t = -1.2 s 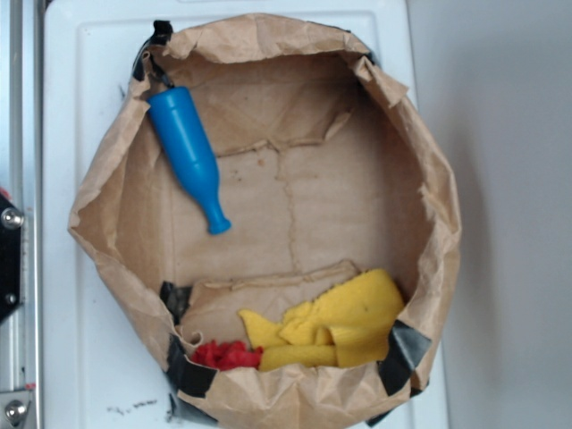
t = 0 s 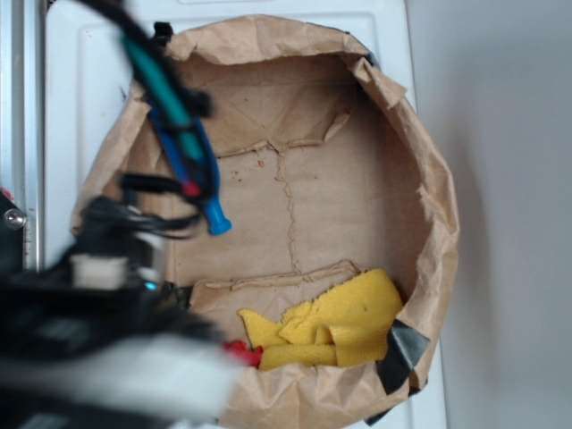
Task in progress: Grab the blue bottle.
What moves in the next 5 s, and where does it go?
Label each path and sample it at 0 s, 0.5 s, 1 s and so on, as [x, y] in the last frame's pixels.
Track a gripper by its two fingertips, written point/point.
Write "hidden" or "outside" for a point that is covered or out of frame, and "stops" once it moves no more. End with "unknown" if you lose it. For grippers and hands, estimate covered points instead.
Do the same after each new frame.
blue plastic bottle: [189, 155] [189, 155] [189, 155] [182, 160] [175, 166] [168, 172] [171, 175] [182, 178] [188, 180] stops
black robot gripper: [94, 362]/[150, 288] [203, 273]/[254, 200] [223, 236]/[270, 166] [215, 226]/[258, 160] [207, 216]/[245, 154] [198, 206]/[233, 148] [195, 200]/[229, 142] [174, 195]/[211, 137] [165, 180]/[205, 125] [166, 182]/[211, 128] [166, 185]/[218, 131]

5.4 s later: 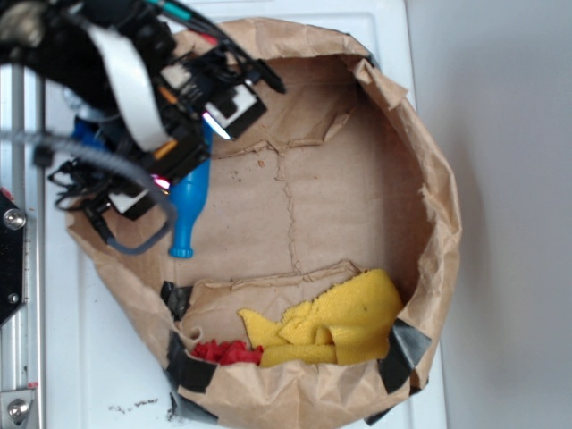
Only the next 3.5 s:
blue plastic bottle: [190, 181] [190, 181] [190, 181] [190, 181] [191, 181] [191, 182] [206, 176] [209, 176]
black robot gripper: [167, 187]/[223, 133] [179, 178]/[246, 127] [185, 184]/[257, 137] [181, 205]/[259, 169] [168, 205]/[244, 175] [153, 199]/[225, 175] [163, 207]/[232, 182] [168, 210]/[232, 185]

